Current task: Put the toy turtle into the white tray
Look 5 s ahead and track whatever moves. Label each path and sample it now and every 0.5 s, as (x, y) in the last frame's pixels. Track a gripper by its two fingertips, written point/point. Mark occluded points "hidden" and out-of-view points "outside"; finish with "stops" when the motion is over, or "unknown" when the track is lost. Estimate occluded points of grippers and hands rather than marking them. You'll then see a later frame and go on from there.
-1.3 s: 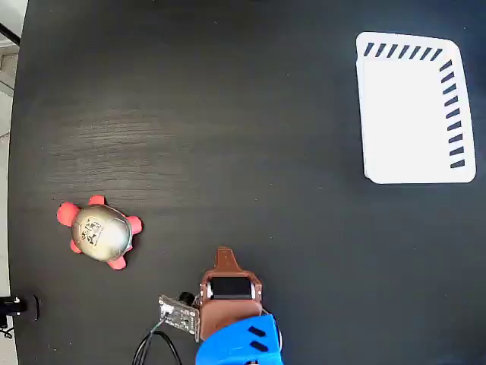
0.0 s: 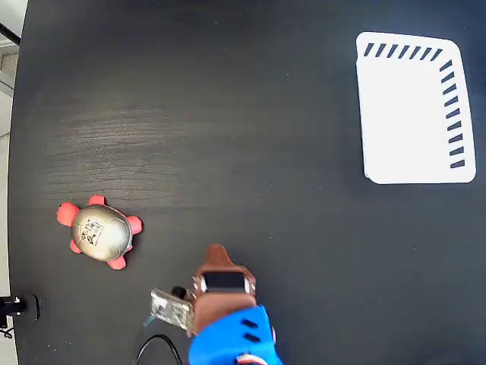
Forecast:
toy turtle with red limbs: (100, 231) (100, 231) (100, 231) (100, 231) (100, 231) (100, 231) (101, 229) (101, 228) (109, 221) (136, 187) (218, 130)
brown gripper on blue arm: (216, 244)/(217, 249) (169, 228)/(171, 235) (109, 233)/(109, 240) (106, 219)/(102, 245) (103, 206)/(95, 250) (102, 198)/(90, 253) (105, 200)/(91, 251) (107, 203)/(93, 250) (116, 197)/(102, 243) (143, 164)/(131, 209) (226, 107)/(217, 154)

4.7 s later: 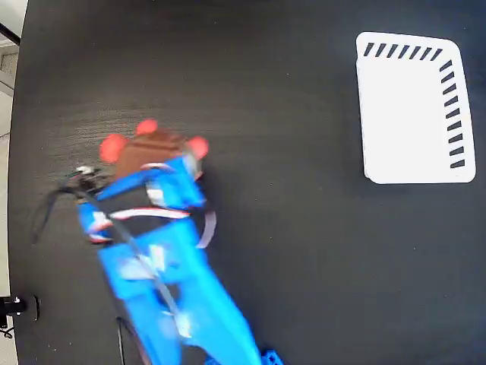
toy turtle with red limbs: (156, 159) (273, 105) (384, 111) (428, 113) (420, 111) (413, 107) (410, 100) stops
brown gripper on blue arm: (163, 136)/(153, 181) (282, 82)/(274, 131) (403, 94)/(377, 132) (449, 97)/(416, 131) (440, 95)/(409, 129) (436, 95)/(404, 129) (438, 95)/(404, 129) (382, 80)/(364, 114) (247, 119)/(245, 140) (198, 171)/(198, 181) (211, 207)/(211, 214)

